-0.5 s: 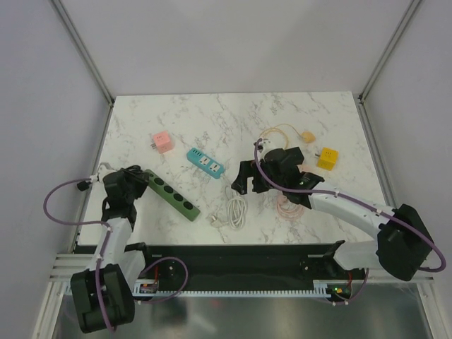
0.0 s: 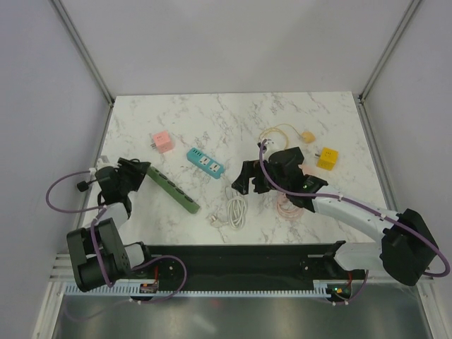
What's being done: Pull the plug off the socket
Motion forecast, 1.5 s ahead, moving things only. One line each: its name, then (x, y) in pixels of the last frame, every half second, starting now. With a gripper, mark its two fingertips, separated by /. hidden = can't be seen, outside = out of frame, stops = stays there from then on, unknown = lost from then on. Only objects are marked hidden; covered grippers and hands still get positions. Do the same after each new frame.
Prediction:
robot's left gripper: (143, 173)/(149, 162) (133, 172)/(142, 153) (181, 187)/(196, 179) (196, 205)/(203, 205)
robot's right gripper: (233, 185)/(251, 181) (234, 186)/(252, 183) (249, 189)/(269, 190) (270, 204)/(285, 210)

